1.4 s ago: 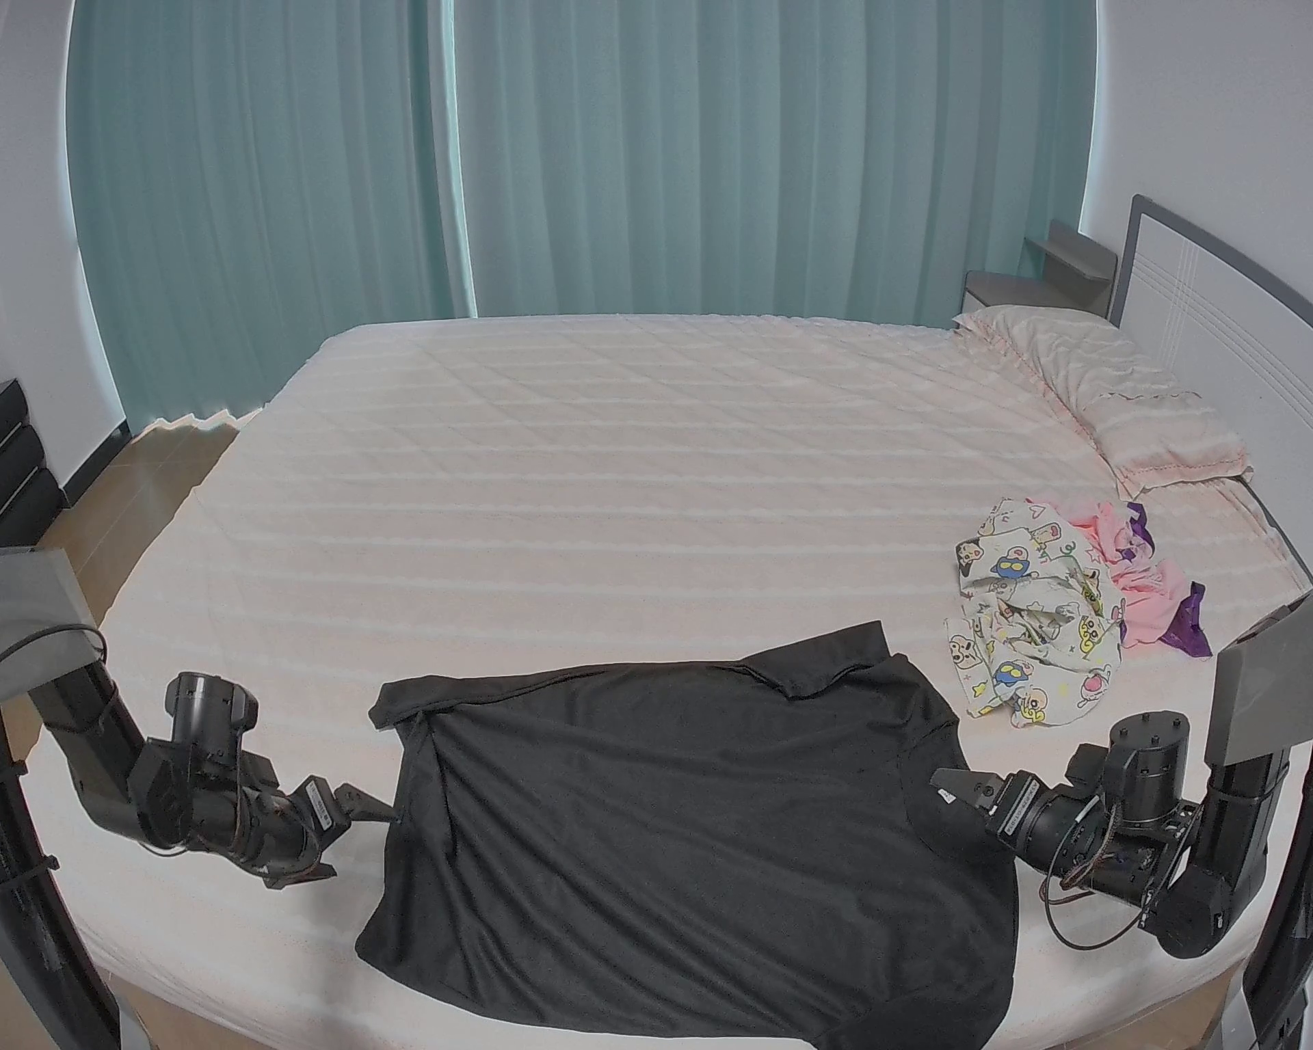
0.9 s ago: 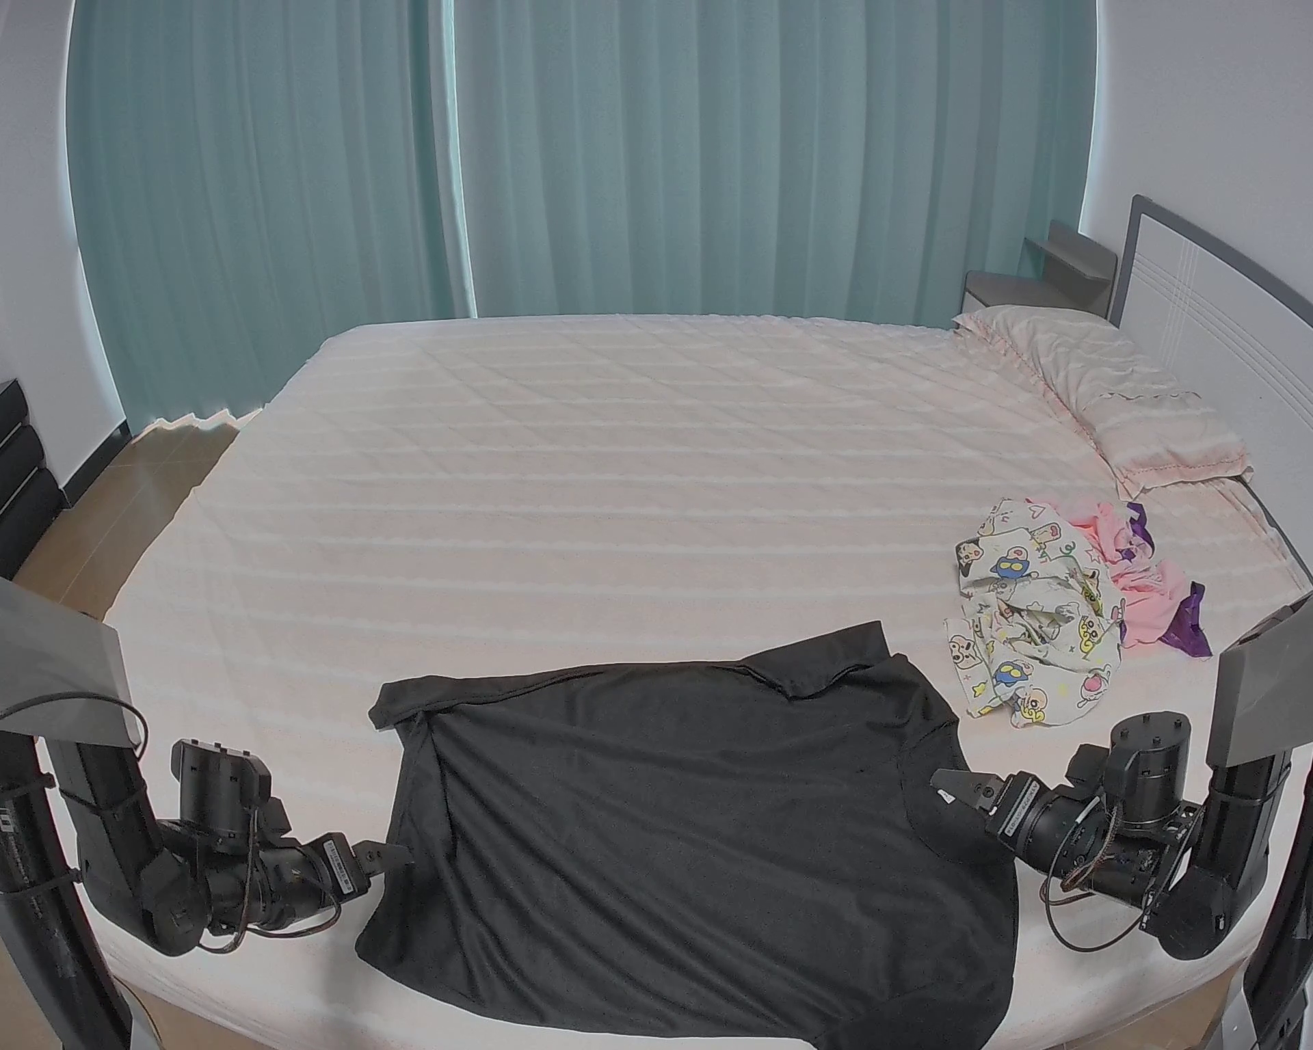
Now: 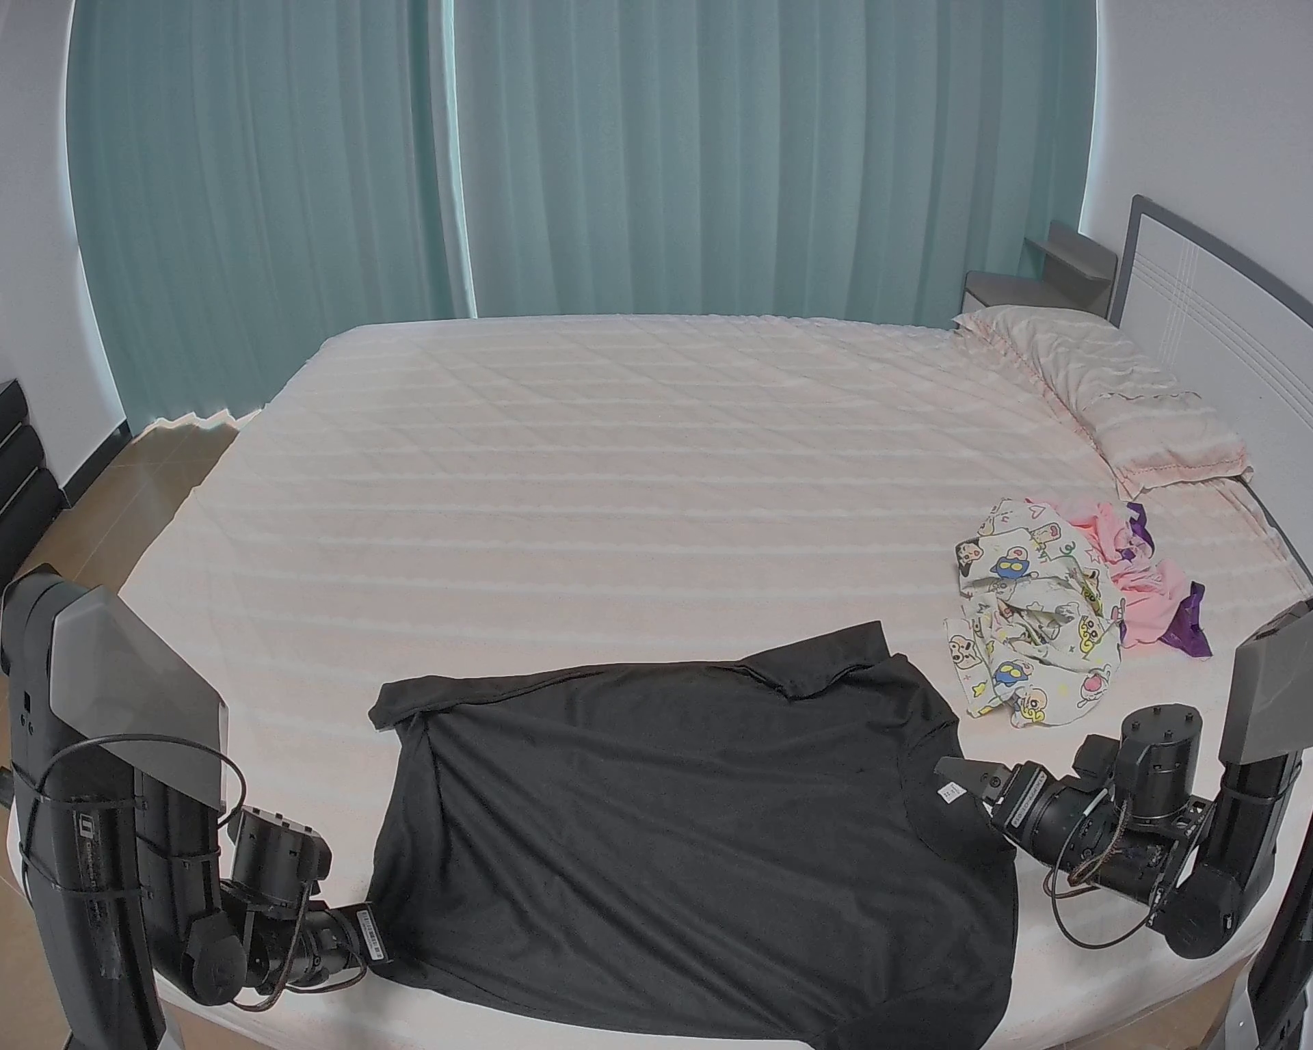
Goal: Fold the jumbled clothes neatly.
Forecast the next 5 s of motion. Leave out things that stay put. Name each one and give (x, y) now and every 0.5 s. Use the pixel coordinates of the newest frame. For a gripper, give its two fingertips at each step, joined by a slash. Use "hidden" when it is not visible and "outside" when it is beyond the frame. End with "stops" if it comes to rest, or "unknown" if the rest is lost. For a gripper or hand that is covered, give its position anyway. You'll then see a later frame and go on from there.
robot's left gripper: (369, 935)/(374, 934) (336, 996)/(341, 996) (315, 999)/(366, 998) (317, 942)/(394, 903) (358, 879)/(411, 806) (367, 879)/(415, 804) (367, 885)/(414, 810) (366, 891)/(414, 817) stops
robot's right gripper: (943, 763)/(996, 807) (943, 763)/(996, 807) (945, 764)/(998, 807) (905, 679)/(958, 731) (829, 591)/(882, 656) (794, 610)/(848, 672) (791, 620)/(846, 678) (784, 614)/(839, 670) (810, 479)/(854, 540) (809, 570)/(862, 624) (766, 621)/(827, 671)

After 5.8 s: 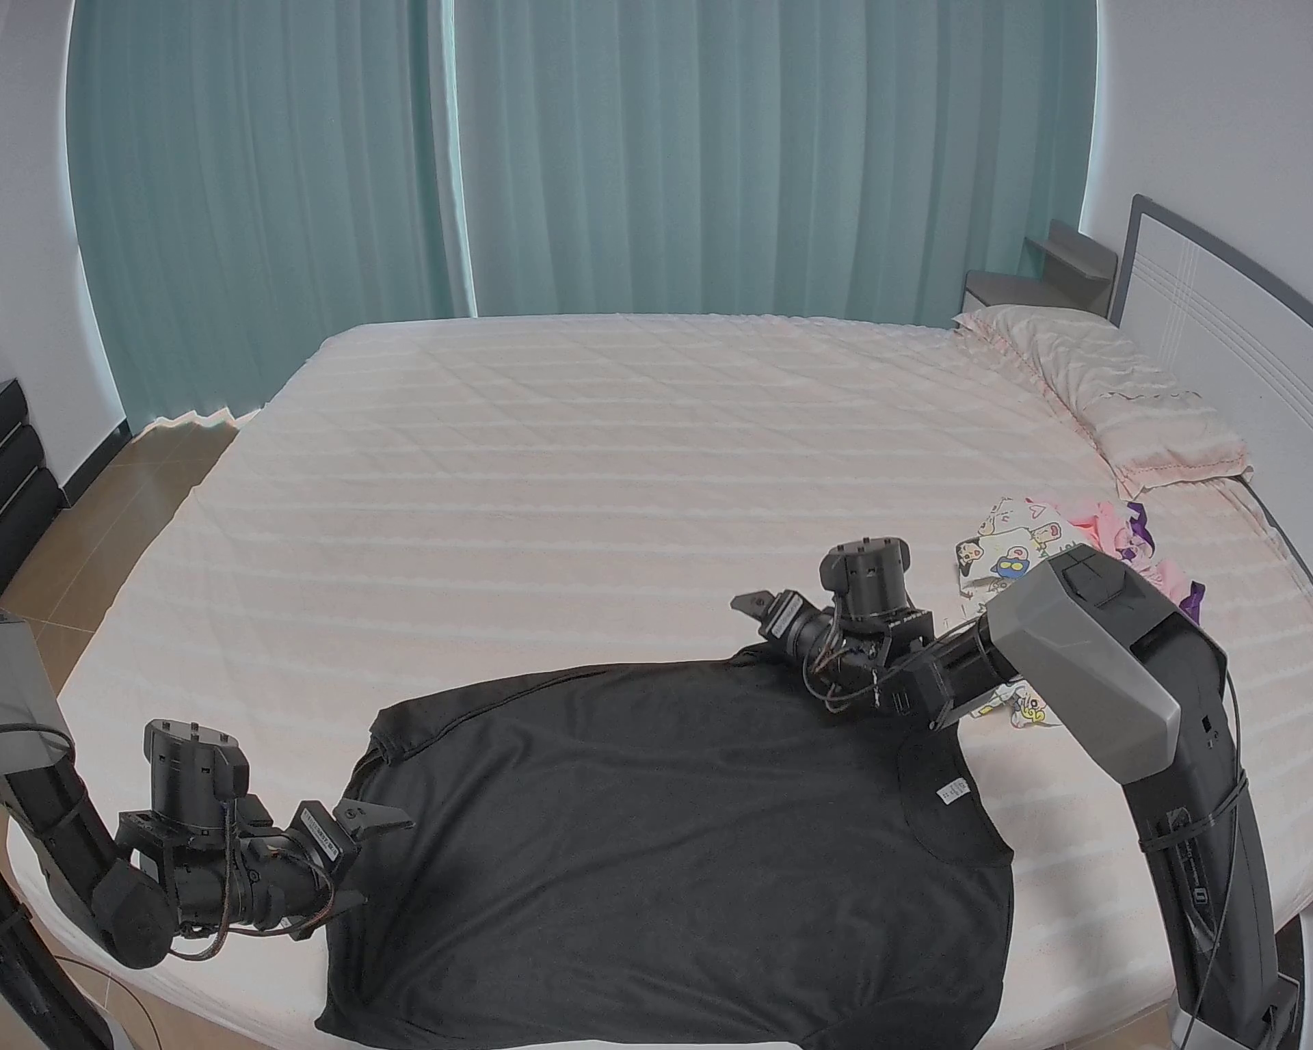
robot's right gripper: (743, 602)/(802, 651) (775, 484)/(830, 534) (816, 579)/(878, 618) (817, 612)/(879, 651) (840, 607)/(901, 649) (818, 609)/(874, 648) (849, 587)/(852, 589) (855, 588)/(879, 606) (818, 591)/(878, 638) (852, 574)/(854, 576) (880, 553)/(882, 555)

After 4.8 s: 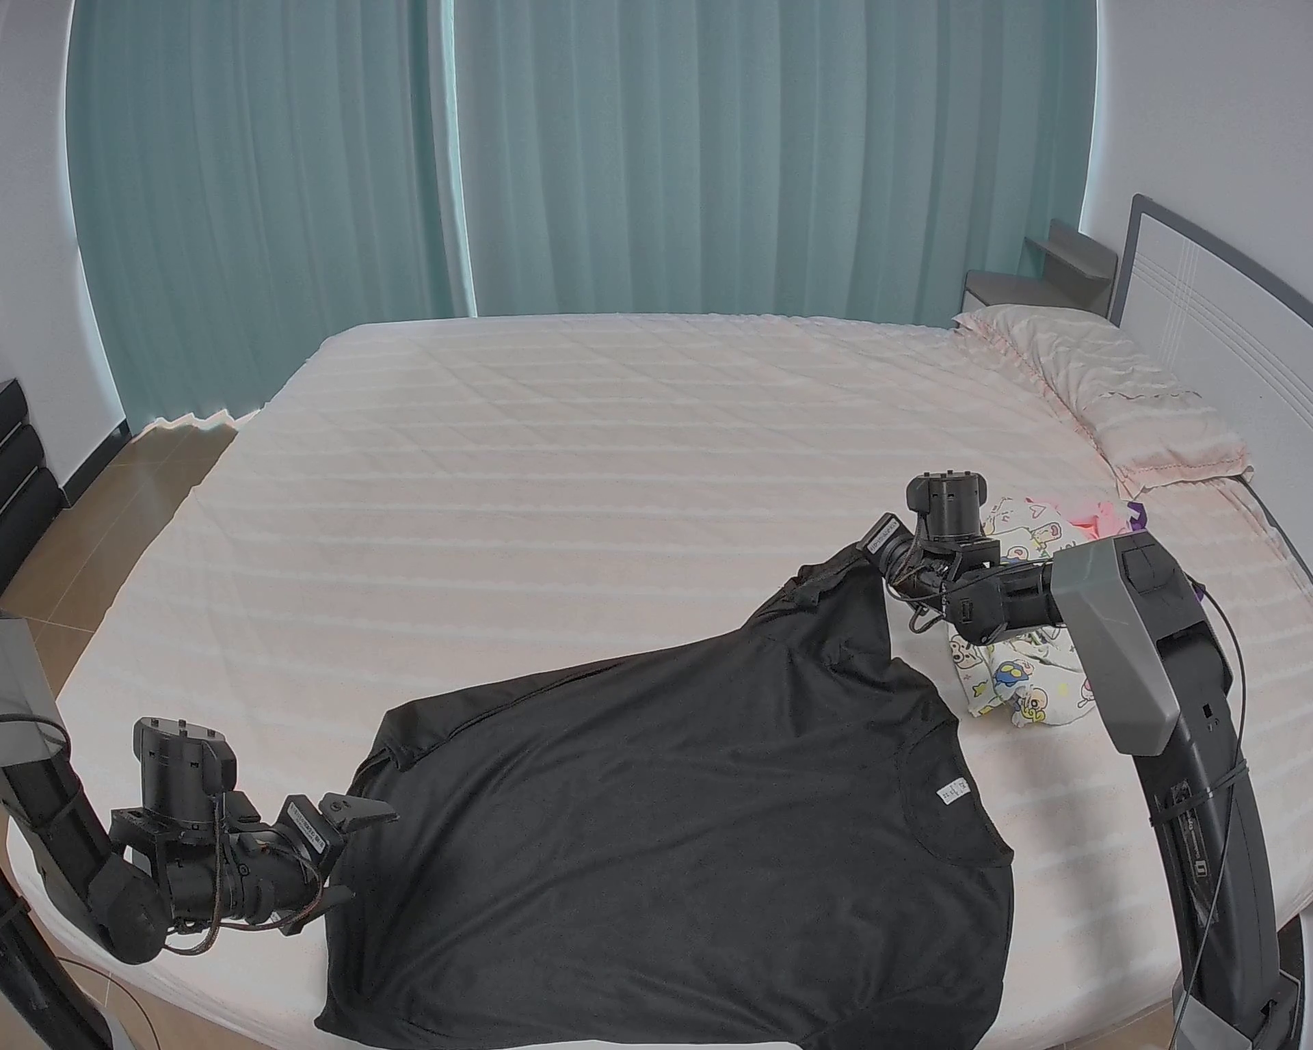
robot's left gripper: (349, 891)/(391, 814) (350, 893)/(393, 817) (345, 886)/(387, 809) (331, 746)/(374, 670) (370, 763)/(428, 705) (390, 775)/(453, 722) (392, 750)/(442, 707) (374, 660)/(377, 657) (359, 643)/(361, 640) (363, 660)/(365, 657) (362, 668)/(365, 664)
robot's right gripper: (877, 550)/(880, 553) (875, 545)/(881, 551) (851, 524)/(903, 576) (862, 578)/(921, 624) (874, 579)/(933, 625) (873, 576)/(933, 623) (873, 575)/(933, 622) (874, 576)/(933, 623) (867, 596)/(928, 637) (845, 610)/(907, 644) (867, 615)/(871, 617)

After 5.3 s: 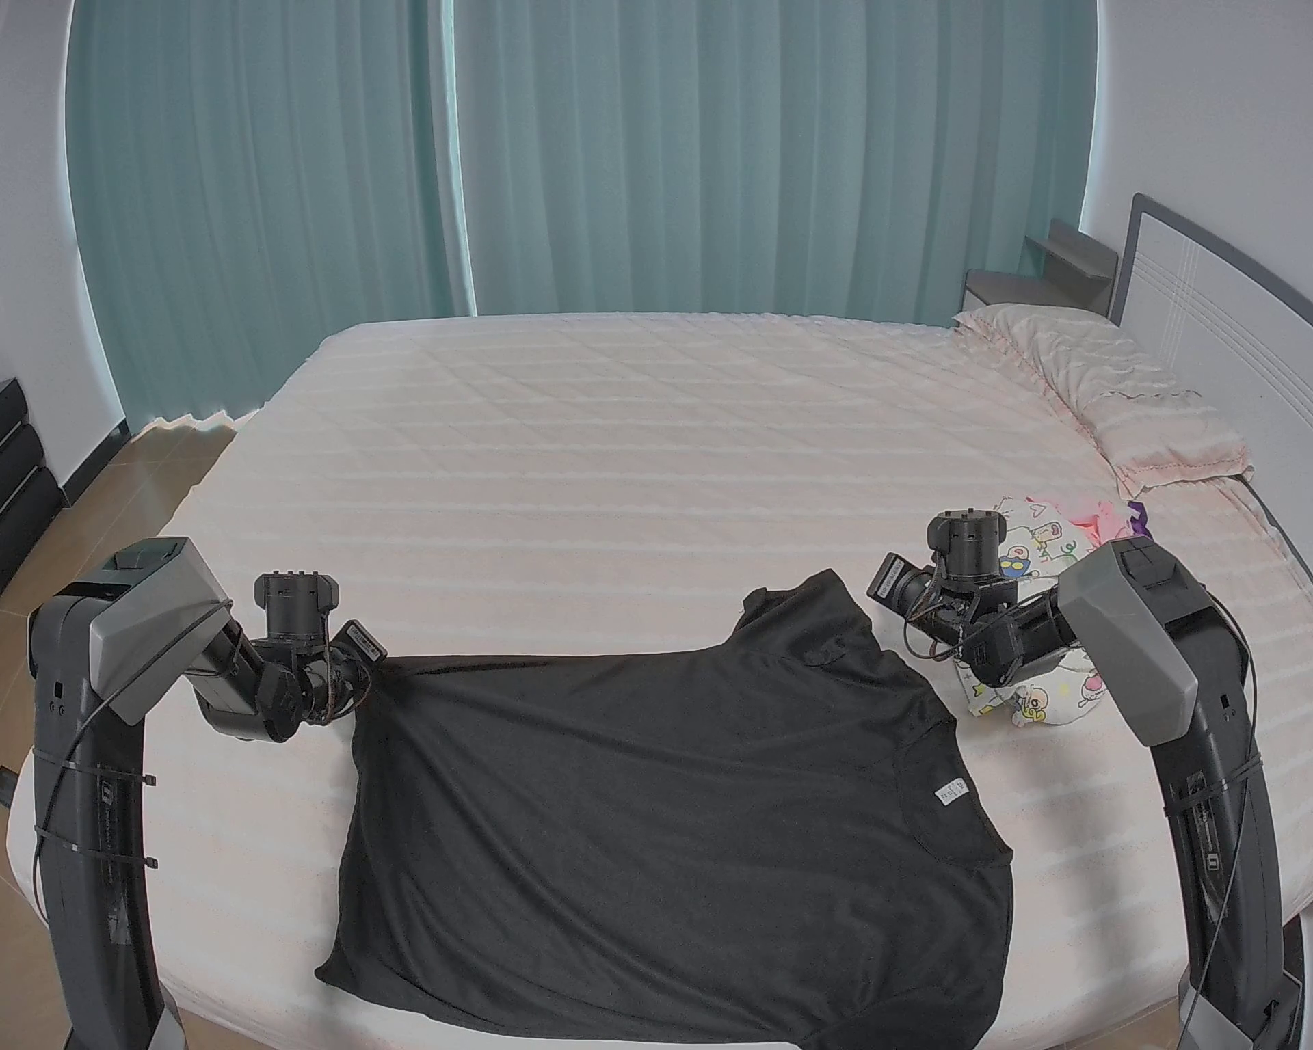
black T-shirt: (677, 839) (677, 839) (677, 839) (677, 839) (677, 839) (680, 830) (682, 810) (682, 794) (679, 812) stops
robot's left gripper: (362, 666)/(365, 663) (360, 666)/(363, 663) (359, 667)/(361, 664) (358, 662)/(360, 659) (356, 663)/(359, 660) (355, 660)/(358, 656) (358, 637)/(361, 634) (360, 627)/(363, 623) (345, 651)/(390, 603) (321, 664)/(372, 607) (309, 756)/(363, 696)
robot's right gripper: (882, 580)/(885, 582) (836, 600)/(895, 633) (862, 609)/(879, 619) (882, 593)/(888, 596) (824, 613)/(883, 644) (869, 597)/(872, 600) (878, 525)/(880, 527) (891, 505)/(894, 507) (864, 542)/(909, 566) (885, 579)/(949, 611) (925, 655)/(990, 697)

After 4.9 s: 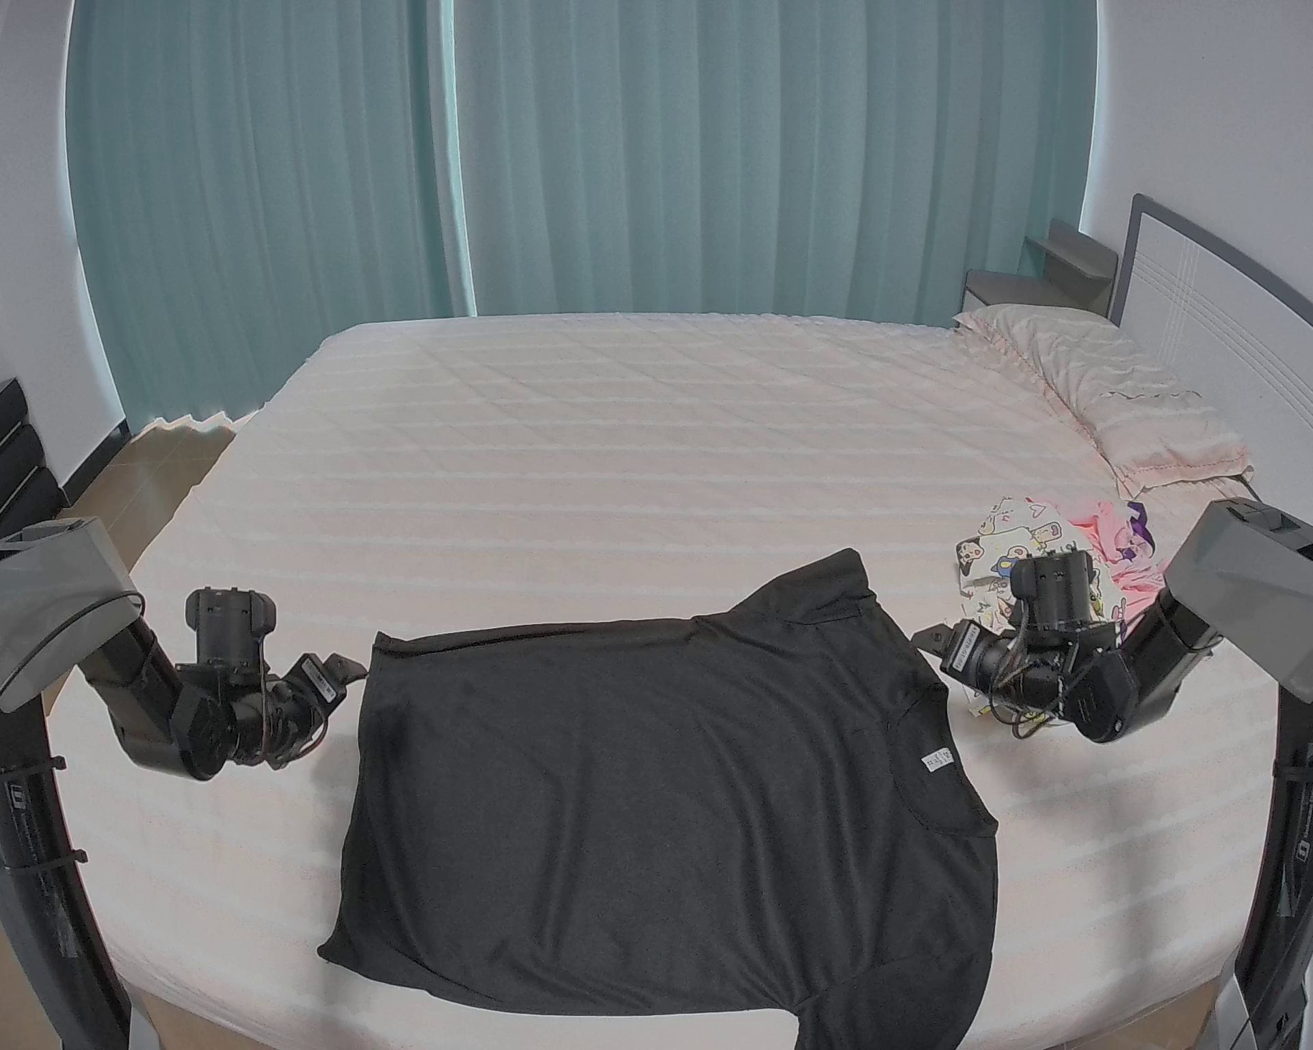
black T-shirt: (679, 812) (679, 773) (681, 743) (683, 714) (677, 715) (670, 716) (669, 714) stops
robot's left gripper: (309, 732)/(363, 672) (316, 855)/(372, 797) (328, 879)/(384, 819) (346, 848)/(404, 789) (370, 836)/(374, 833) (343, 846)/(347, 842) (345, 848)/(349, 844) (349, 852)/(353, 849) stops
robot's right gripper: (917, 637)/(983, 676) (966, 709)/(1020, 757) (971, 764)/(1019, 815) (965, 767)/(1015, 817) (957, 775)/(1007, 823) (915, 803)/(975, 835) (907, 792)/(951, 816) (928, 739)/(931, 741) (910, 716)/(950, 733) (930, 768)/(981, 800) (888, 883)/(946, 899)

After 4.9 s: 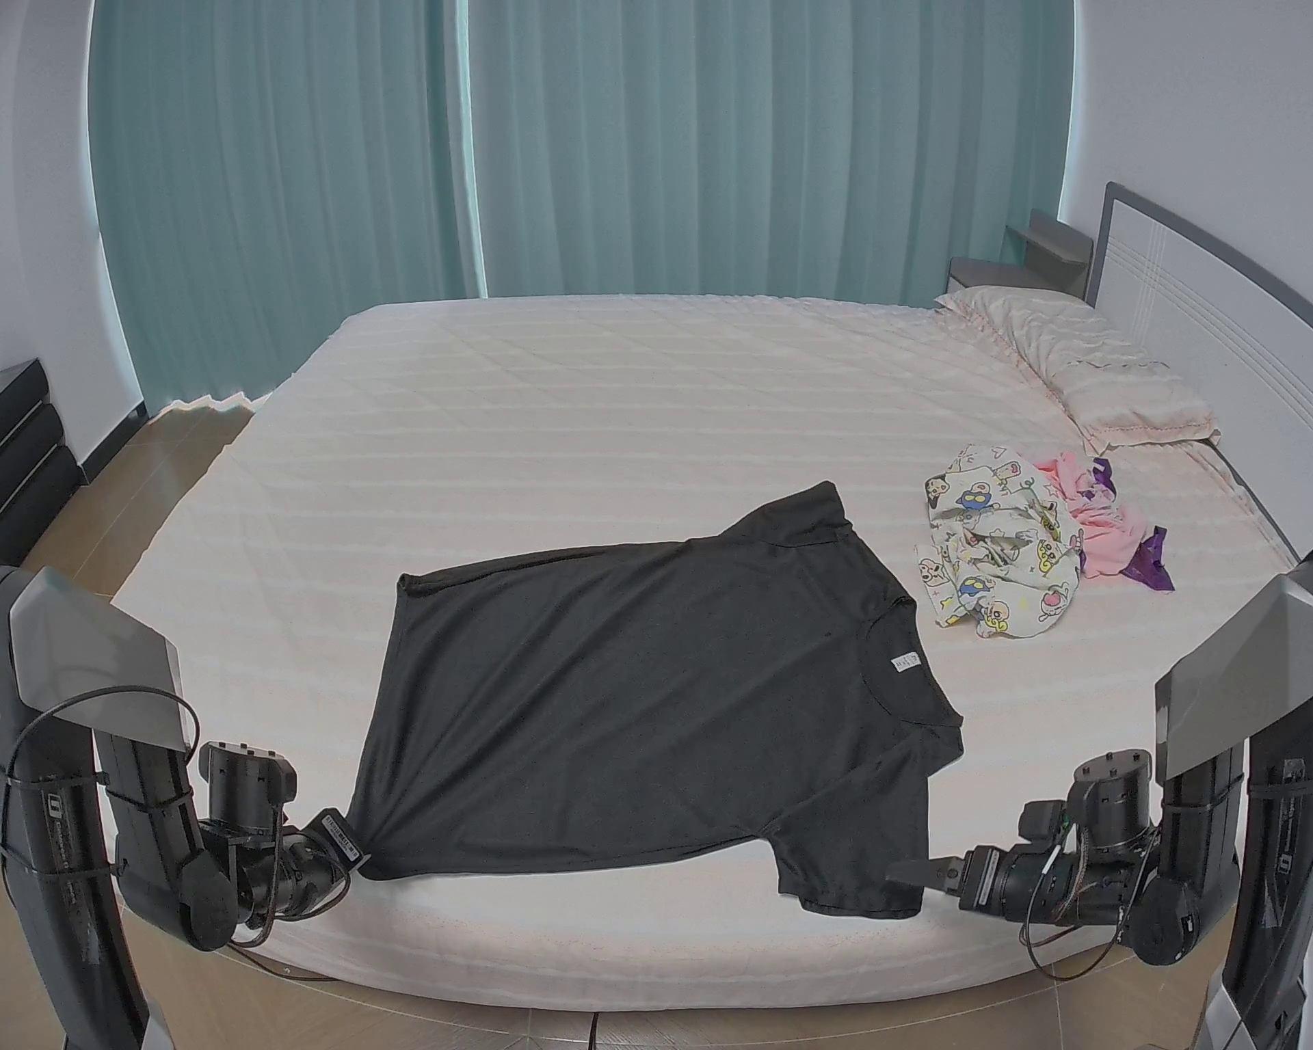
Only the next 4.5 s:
black T-shirt: (667, 705) (667, 705) (667, 705) (670, 721) (672, 737) (671, 752) (666, 755) (662, 738) (659, 718) (656, 701)
robot's left gripper: (355, 854)/(358, 850) (355, 854)/(359, 851) (355, 854)/(359, 850) (352, 856)/(356, 853) (343, 882)/(348, 880) (345, 907)/(350, 905) (346, 929)/(351, 928) (338, 879)/(343, 877) (331, 836)/(335, 833) (339, 816)/(343, 812)
robot's right gripper: (894, 864)/(950, 883) (865, 892)/(928, 908) (903, 907)/(906, 908) (945, 930)/(949, 931) (969, 971)/(973, 971) (968, 993)/(973, 992) (970, 952)/(974, 951) (947, 826)/(952, 826) (922, 704)/(926, 705) (894, 634)/(898, 635)

